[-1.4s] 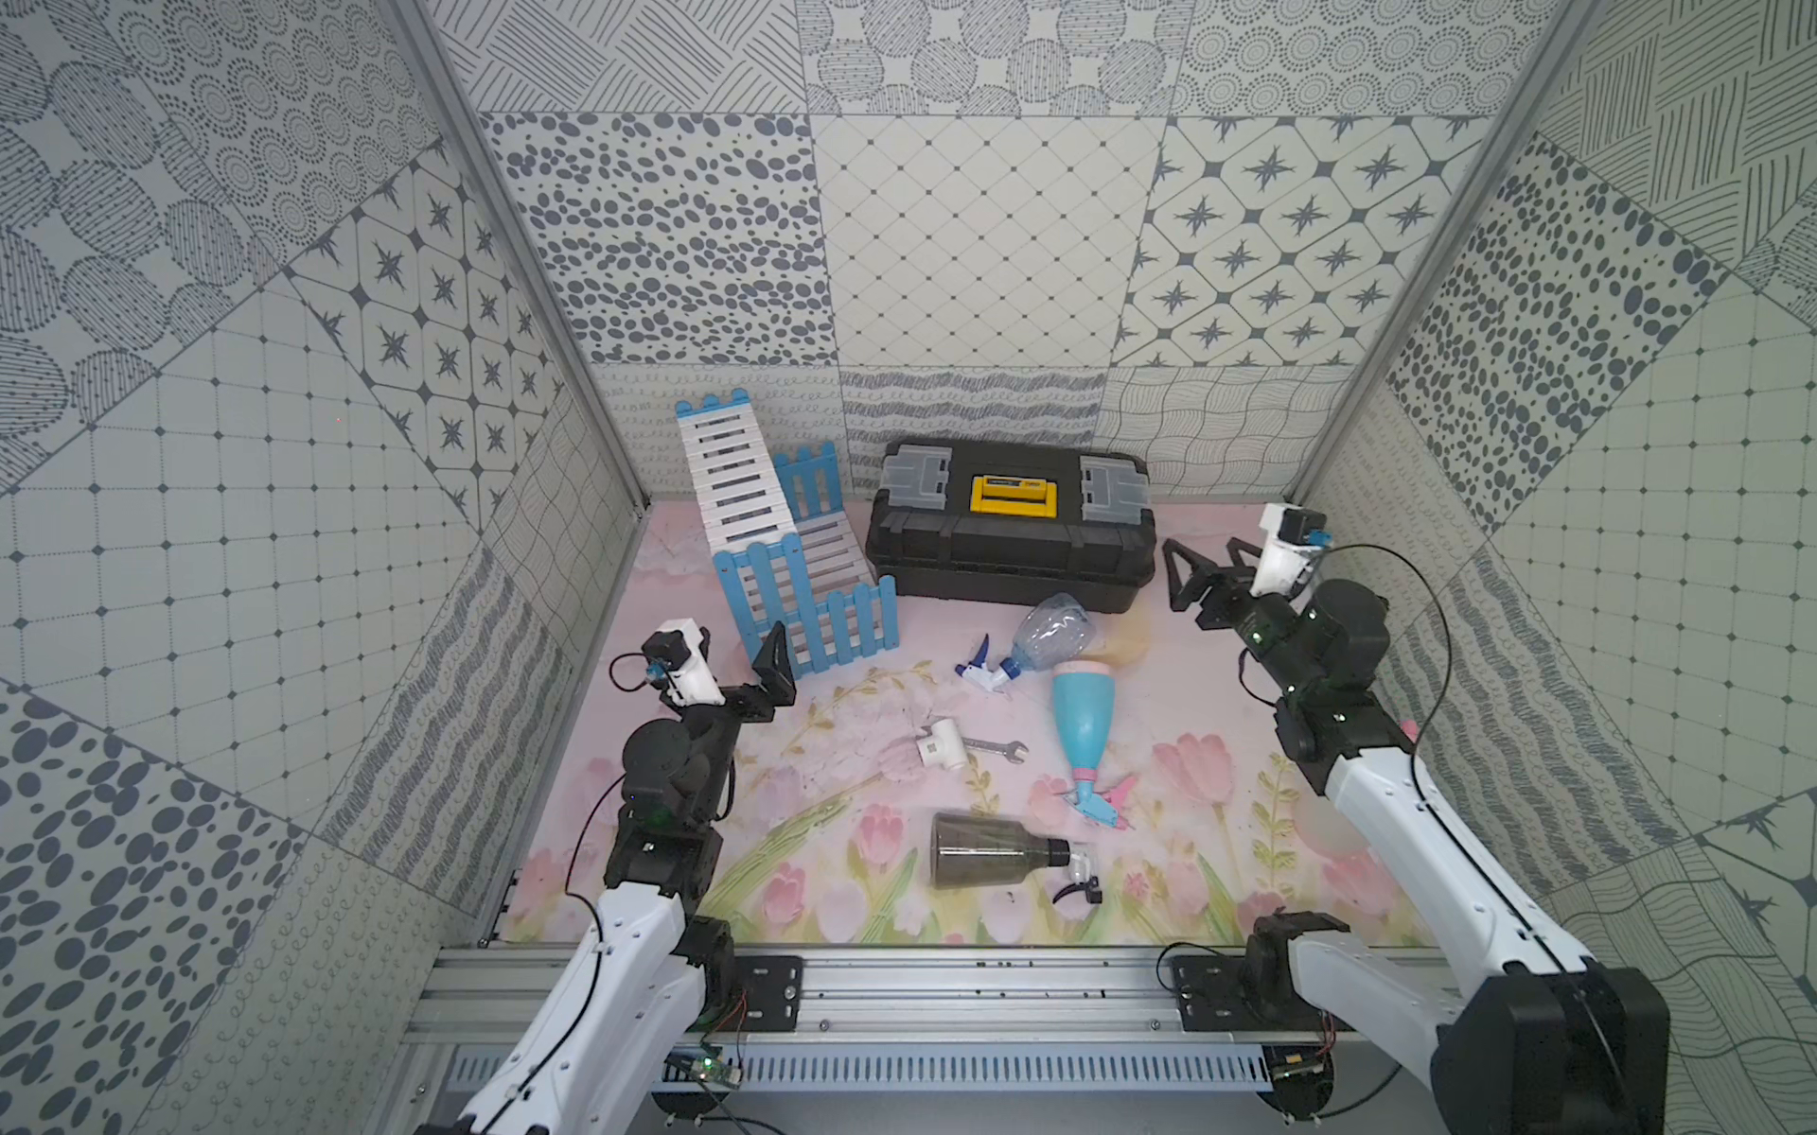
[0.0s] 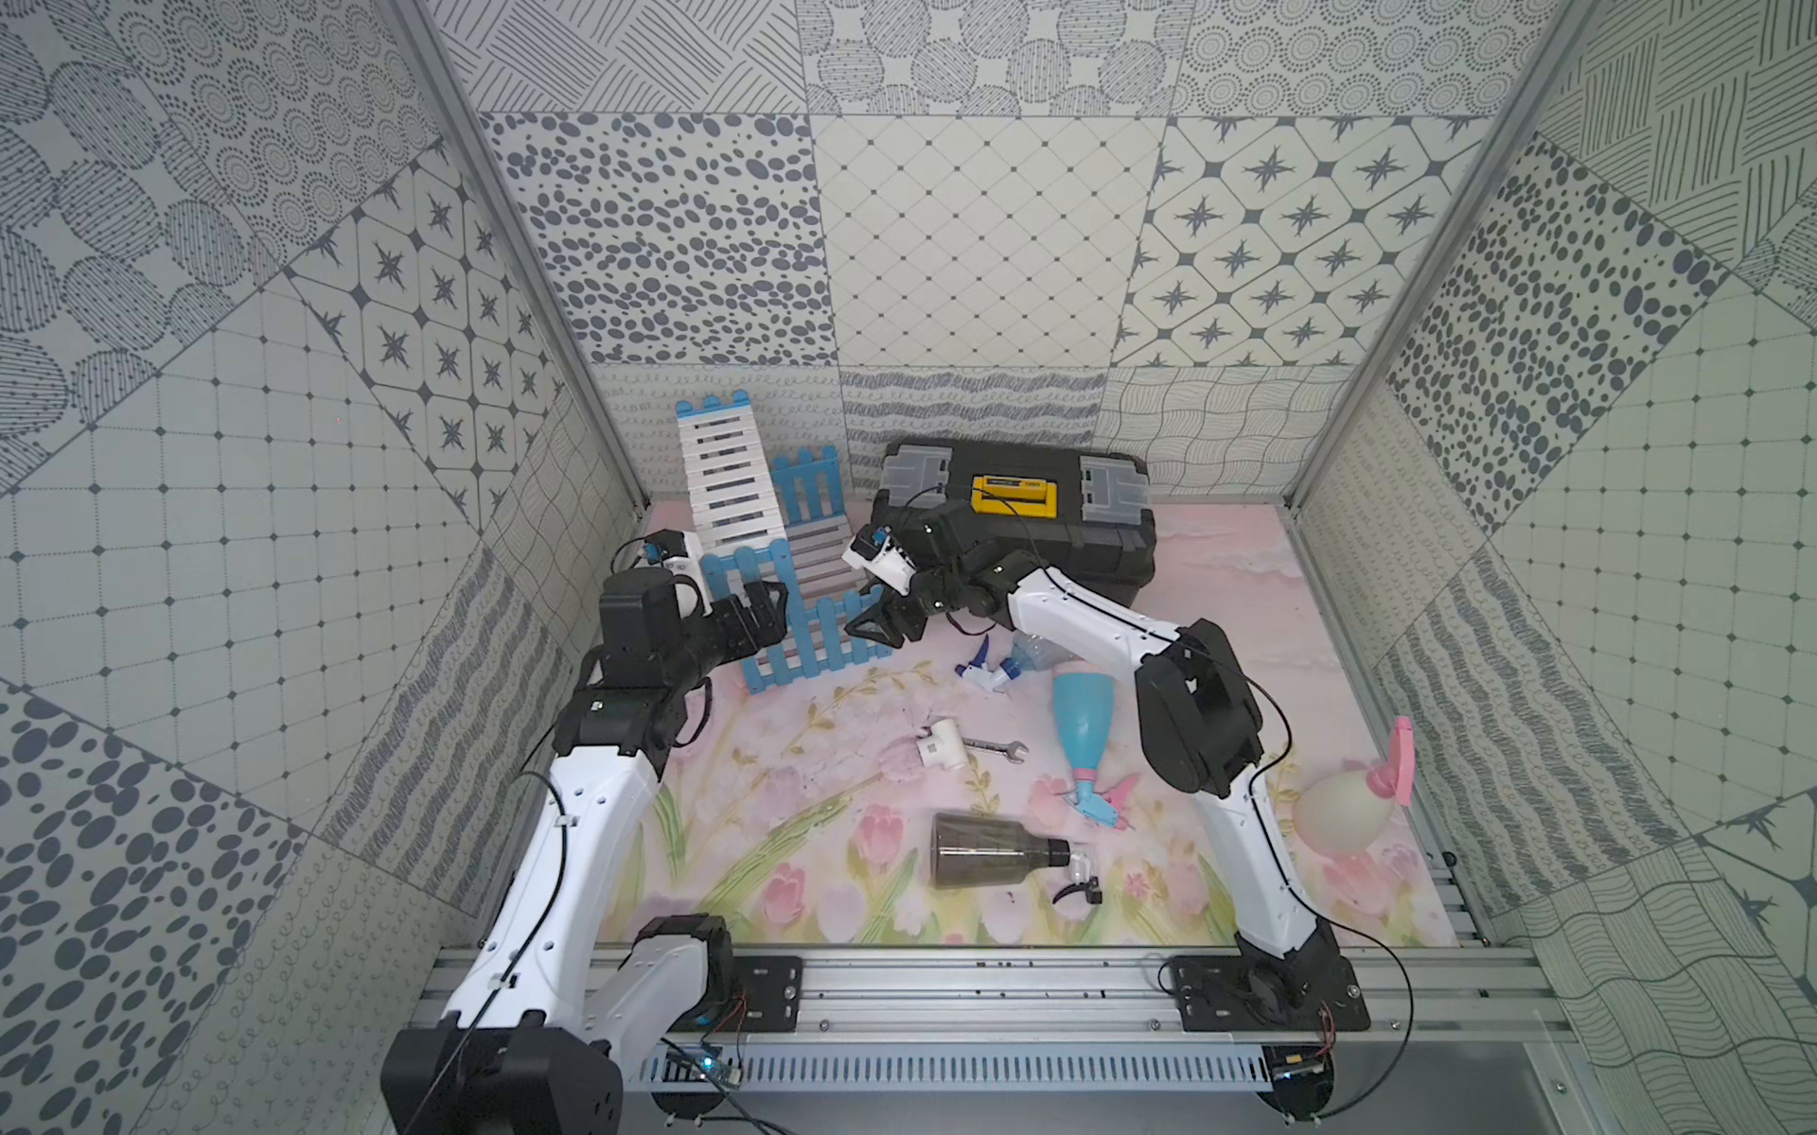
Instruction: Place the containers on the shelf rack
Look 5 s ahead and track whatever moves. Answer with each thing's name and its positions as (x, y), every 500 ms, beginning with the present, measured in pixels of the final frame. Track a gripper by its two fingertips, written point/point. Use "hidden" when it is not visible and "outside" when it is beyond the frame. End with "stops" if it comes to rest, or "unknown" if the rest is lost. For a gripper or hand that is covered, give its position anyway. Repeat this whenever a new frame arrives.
blue and white shelf rack: (784, 553) (763, 572) (753, 582) (755, 590) (789, 600) (844, 593) stops
black toolbox: (1011, 522) (1011, 522) (1011, 522) (1019, 524) (1057, 531) (1082, 531) stops
smoky grey spray bottle: (1008, 851) (1008, 851) (1008, 851) (1008, 851) (1008, 851) (1008, 851) (1008, 851) (1008, 851) (1003, 857) (992, 873) (982, 885)
robot's left gripper: (719, 612)/(784, 591) (694, 646)/(759, 615) (687, 648)/(749, 614) (684, 664)/(745, 627) (681, 679)/(743, 644) (739, 642)/(793, 623) (717, 623)/(778, 612) (777, 632)/(834, 650) (972, 781)/(1003, 856) (1024, 838)/(1033, 921) (1003, 842)/(1008, 922)
robot's right gripper: (846, 632)/(860, 597) (813, 694)/(822, 669) (781, 671)/(785, 662) (769, 694)/(772, 687) (756, 731)/(761, 725) (788, 709)/(806, 698) (799, 702)/(867, 652) (1029, 718)/(1091, 715) (1086, 751)/(1145, 766) (1096, 757)/(1154, 773) (1098, 758)/(1156, 774)

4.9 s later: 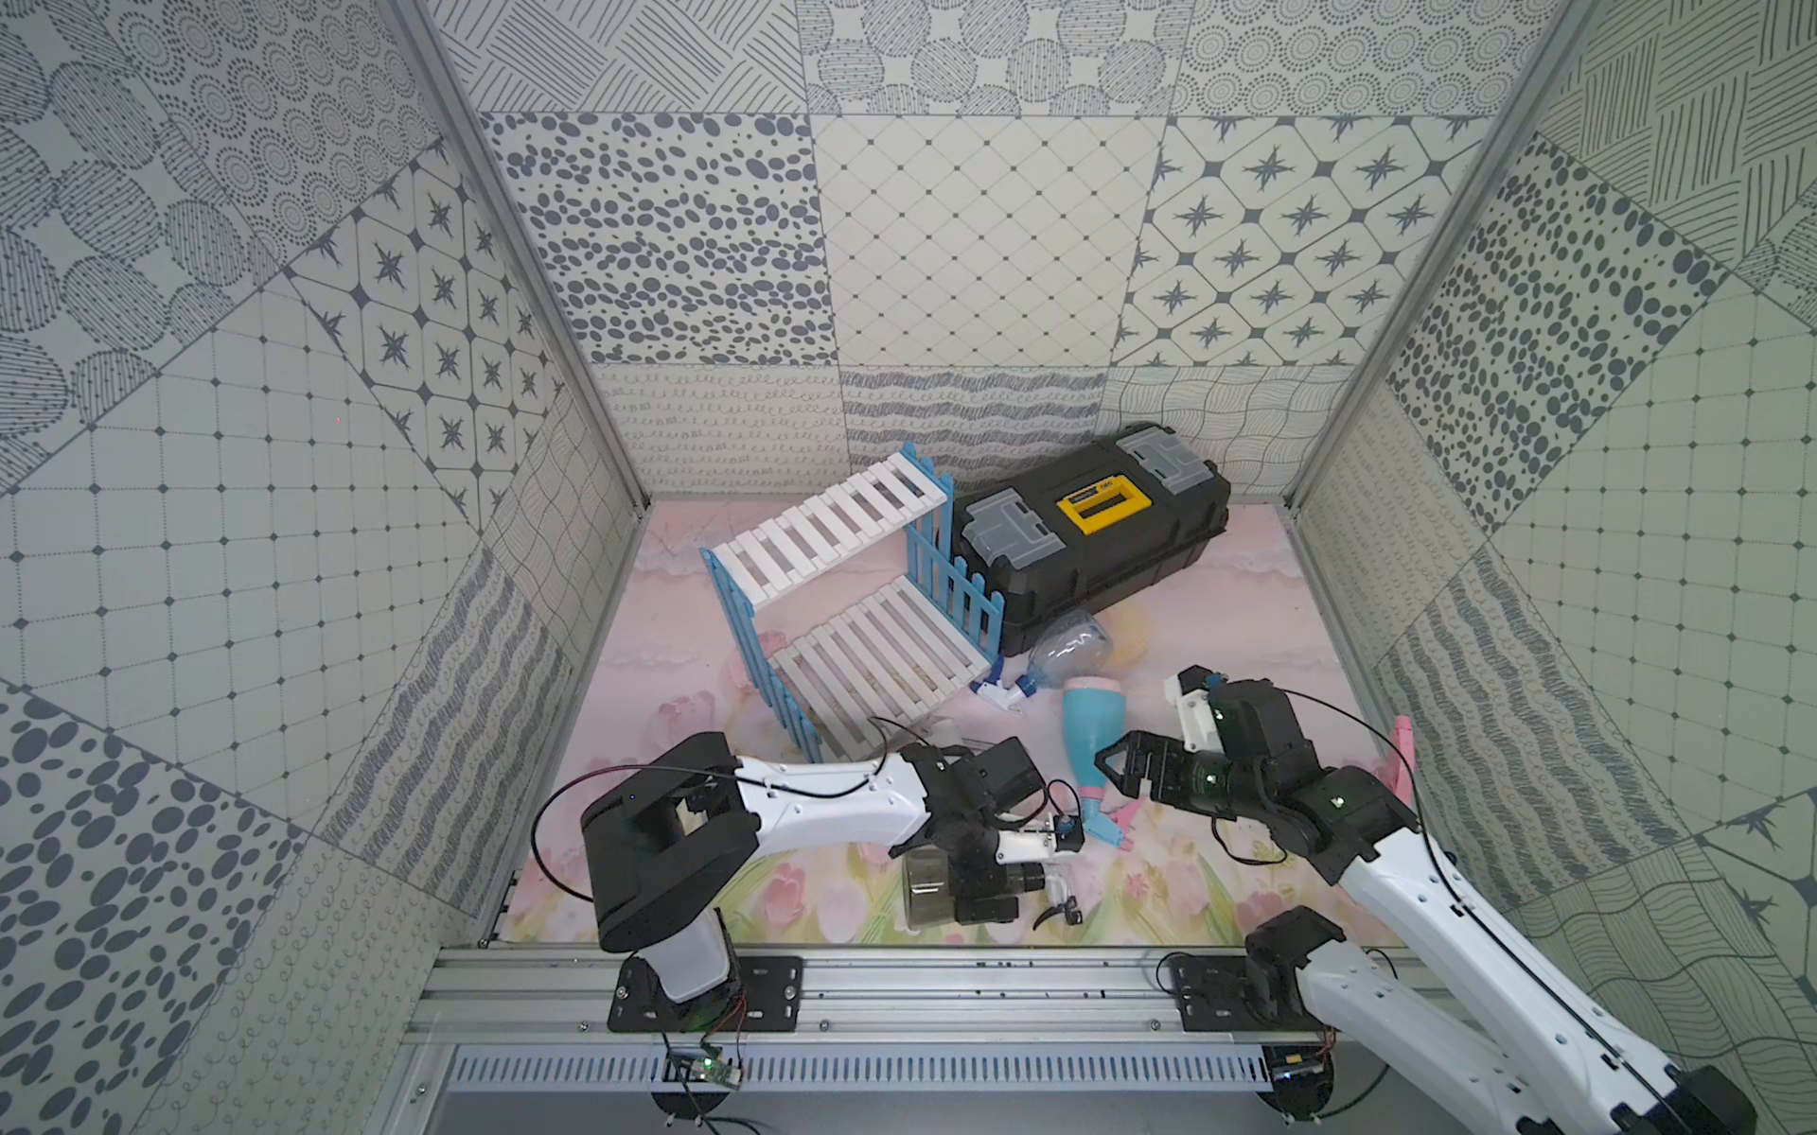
smoky grey spray bottle: (982, 885) (980, 885) (957, 880) (945, 847) (968, 774) (987, 742) (991, 738) (994, 738) (1028, 692) (976, 520) (940, 442)
robot's left gripper: (1003, 842)/(1008, 923) (1004, 836)/(1005, 919) (972, 833)/(971, 914) (956, 818)/(966, 875) (978, 720)/(1016, 761) (997, 695)/(1038, 726) (1000, 695)/(1040, 725) (997, 695)/(1053, 736) (957, 665)/(1012, 714) (823, 672)/(890, 712) (819, 707)/(883, 749)
robot's right gripper: (1098, 759)/(1156, 774) (1101, 755)/(1158, 772) (1102, 754)/(1160, 771) (1099, 737)/(1150, 754) (1087, 666)/(1102, 671) (1027, 684)/(1045, 684) (1031, 667)/(1042, 665) (1037, 661)/(1043, 659) (1056, 631)/(1065, 625) (1016, 457)/(1027, 449) (964, 392)/(975, 383)

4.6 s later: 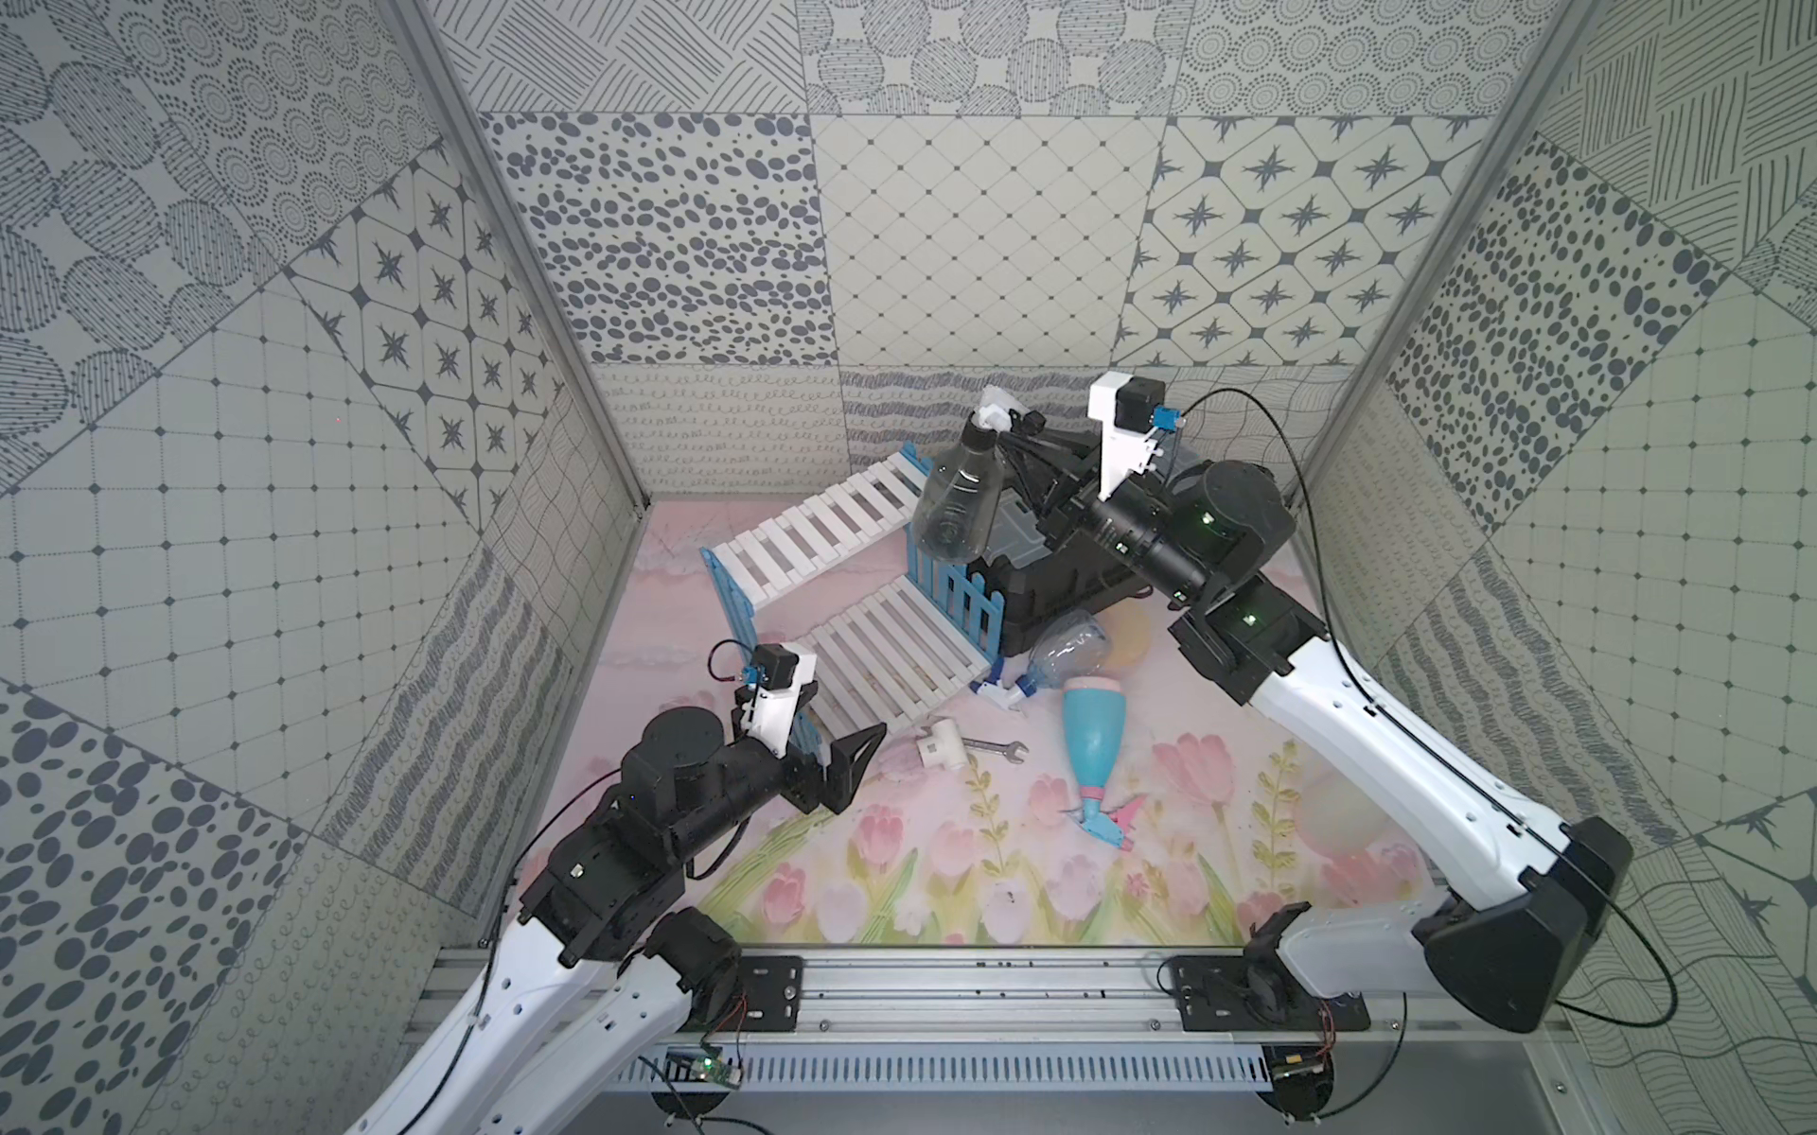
smoky grey spray bottle: (965, 485) (934, 431) (911, 438) (900, 444) stops
robot's left gripper: (818, 686)/(884, 727) (821, 707)/(885, 750) (828, 706)/(890, 750) (832, 708)/(893, 752) (834, 709)/(895, 754) (837, 710)/(897, 756) (856, 714)/(911, 762) (900, 725)/(949, 779) (919, 739)/(964, 798) (919, 739)/(965, 798) (947, 761)/(983, 838)
robot's right gripper: (1002, 436)/(1013, 428) (957, 383)/(969, 375) (922, 395)/(933, 388) (908, 391)/(919, 384) (892, 403)/(929, 381) (899, 444)/(964, 405) (1052, 506)/(1126, 474) (1075, 691)/(1134, 699) (1066, 717)/(1127, 729) (1052, 718)/(1109, 727) (1051, 725)/(1091, 732)

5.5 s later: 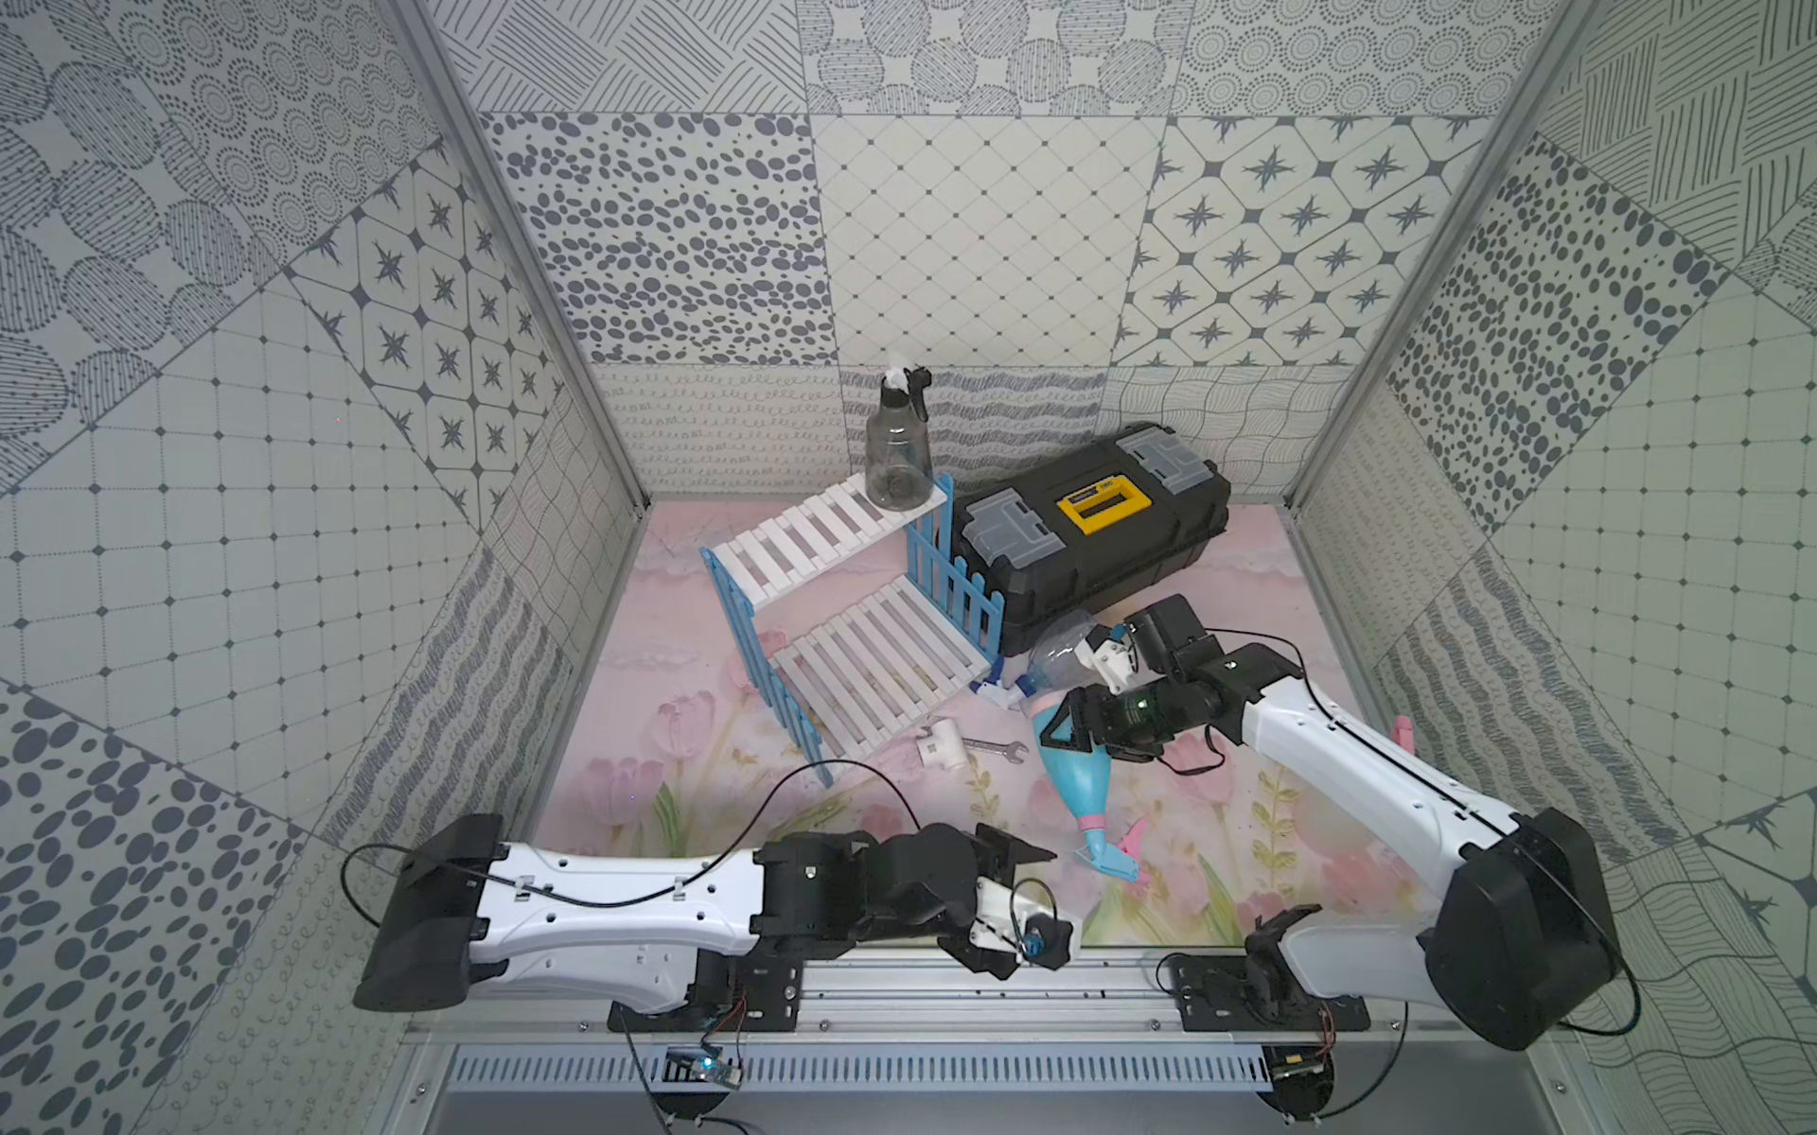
blue spray bottle with pink trigger: (1082, 786) (1077, 786) (1072, 786) (1058, 782) (1011, 763) (965, 794) (960, 846) (957, 850) (958, 850) (969, 829) (981, 727)
robot's left gripper: (1052, 855)/(1044, 933) (1097, 882)/(1080, 912) (1115, 872)/(1105, 882) (1118, 860)/(1111, 867) (1065, 794)/(1064, 809) (1018, 748)/(1020, 763) (1006, 767)/(1006, 780) (1005, 771)/(1005, 783) (1003, 771)/(1003, 783) (997, 745)/(1001, 807) (931, 720)/(961, 797)
robot's right gripper: (1042, 741)/(1081, 750) (1032, 752)/(1071, 762) (1032, 753)/(1069, 762) (1028, 745)/(1082, 757) (1077, 683)/(1134, 681) (1073, 747)/(1095, 689) (1035, 785)/(1040, 729) (1016, 793)/(1016, 769) (1015, 793)/(1015, 778) (1017, 779)/(1018, 764) (1031, 709)/(1037, 696)

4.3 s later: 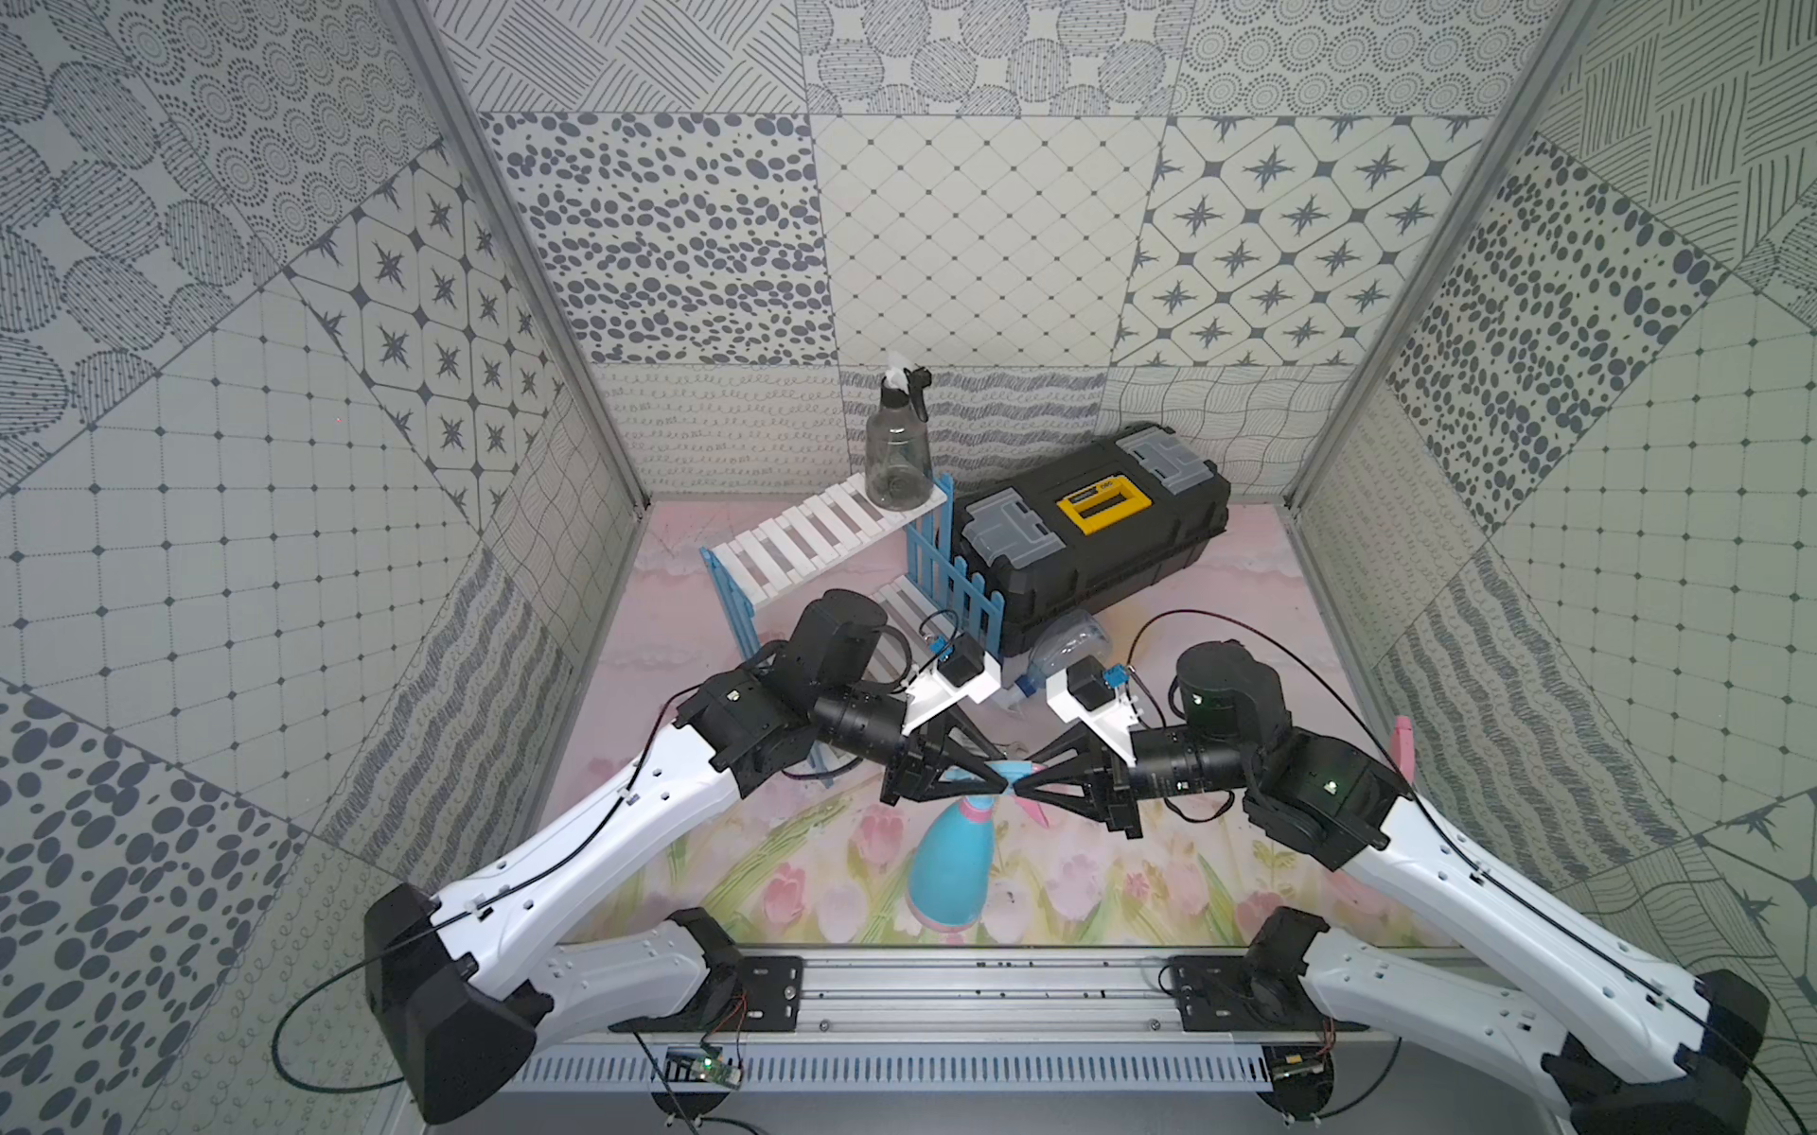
blue spray bottle with pink trigger: (960, 848) (982, 800) (979, 618) (931, 568) (883, 518) (853, 486) (851, 480) (847, 475) stops
robot's left gripper: (1004, 764)/(1004, 788) (971, 731)/(985, 804) (873, 706)/(922, 775) (830, 707)/(890, 766) (819, 682)/(886, 739) (818, 659)/(887, 718) stops
robot's right gripper: (1015, 790)/(1016, 776) (1027, 751)/(1031, 737) (1019, 588)/(1030, 576) (936, 487)/(950, 476) (885, 440)/(900, 430) (852, 440)/(866, 429) (856, 422)/(869, 413) (848, 417)/(861, 408) (839, 411)/(853, 403) stops

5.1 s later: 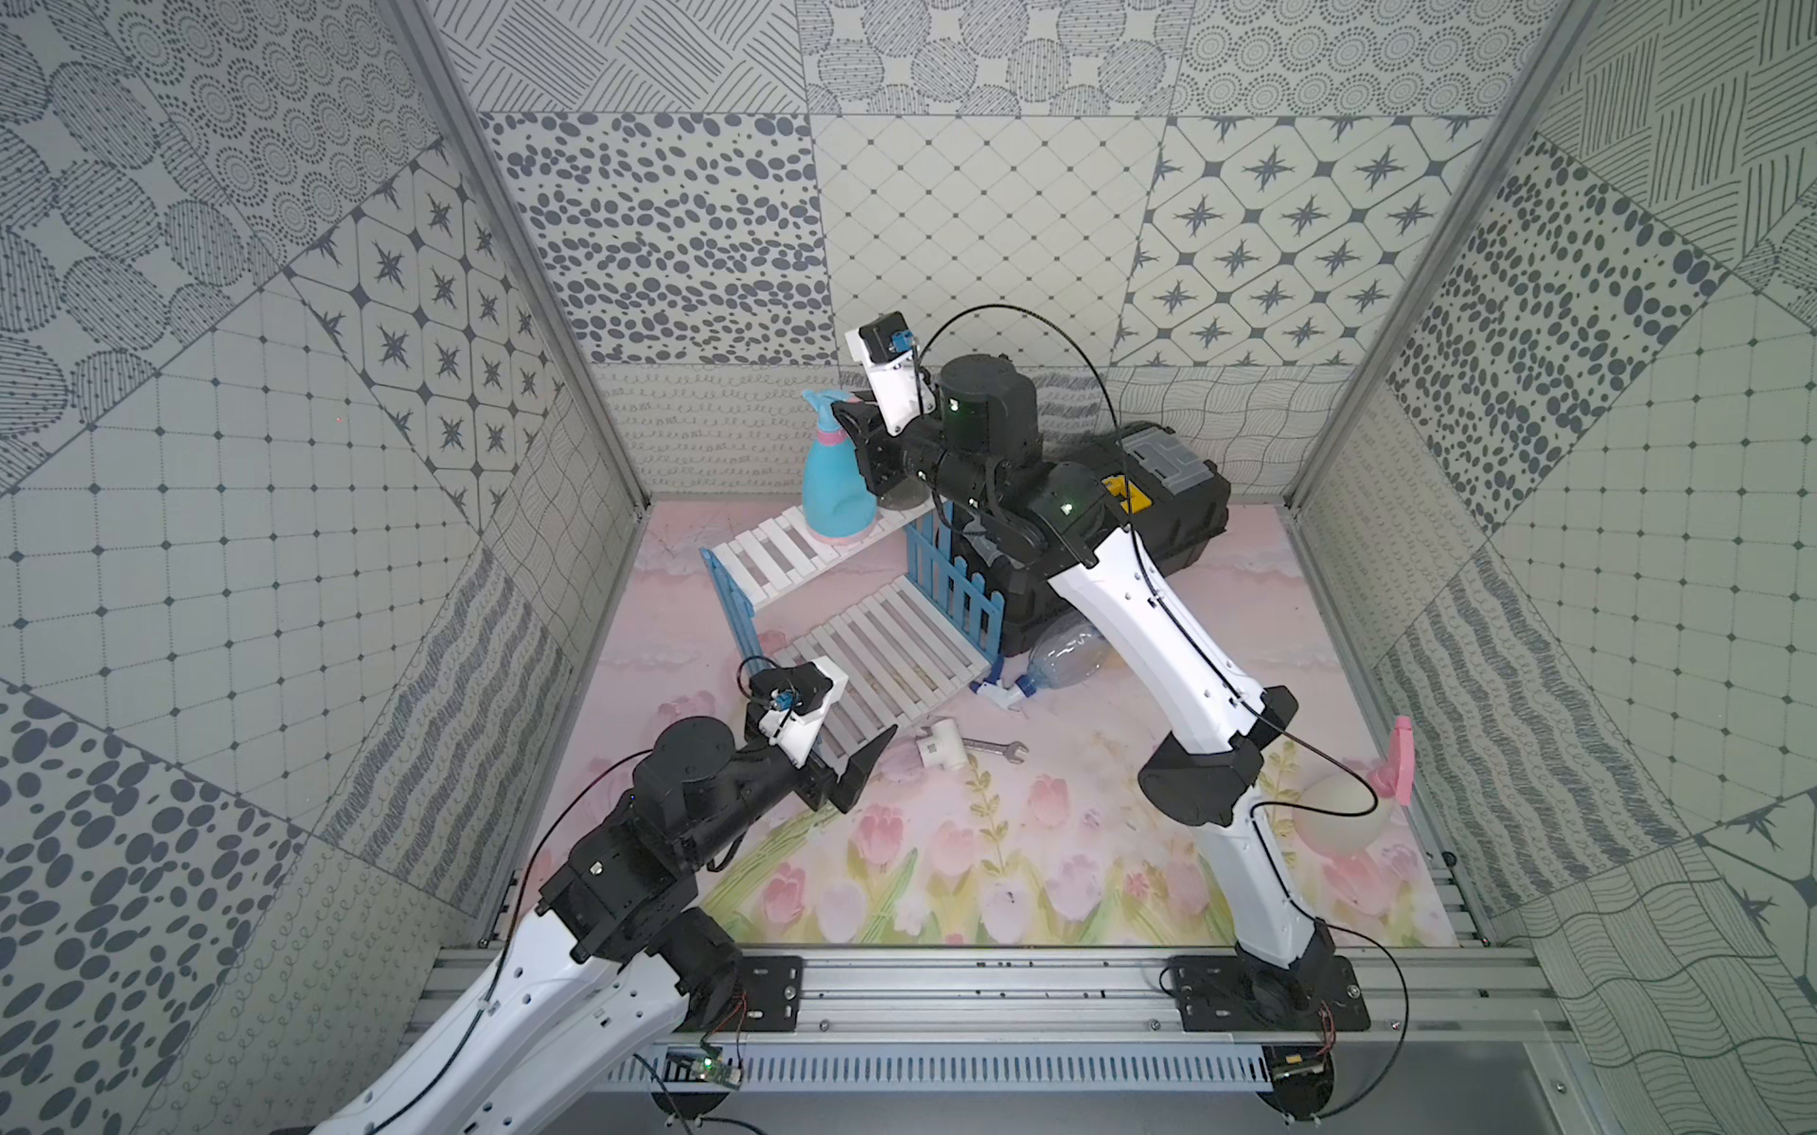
clear spray bottle with blue trigger: (1050, 661) (1050, 661) (1050, 661) (1050, 661) (1050, 661) (1050, 661) (1048, 661) (1075, 643) (1059, 652) (1019, 678) (994, 700)
robot's left gripper: (828, 666)/(893, 726) (828, 667)/(893, 726) (833, 672)/(897, 733) (855, 688)/(913, 750) (875, 703)/(928, 763) (873, 706)/(926, 765) (874, 707)/(926, 766) (869, 693)/(924, 748) (928, 665)/(972, 714) (970, 671)/(1004, 712) (965, 679)/(1008, 712)
robot's right gripper: (832, 408)/(847, 399) (809, 441)/(863, 406) (868, 462)/(939, 411) (1042, 588)/(1105, 579) (1064, 648)/(1104, 684) (1044, 651)/(1079, 691) (1038, 640)/(1067, 672) (1059, 645)/(1091, 661) (1047, 654)/(1086, 622) (980, 711)/(1015, 660) (974, 724)/(1010, 671)

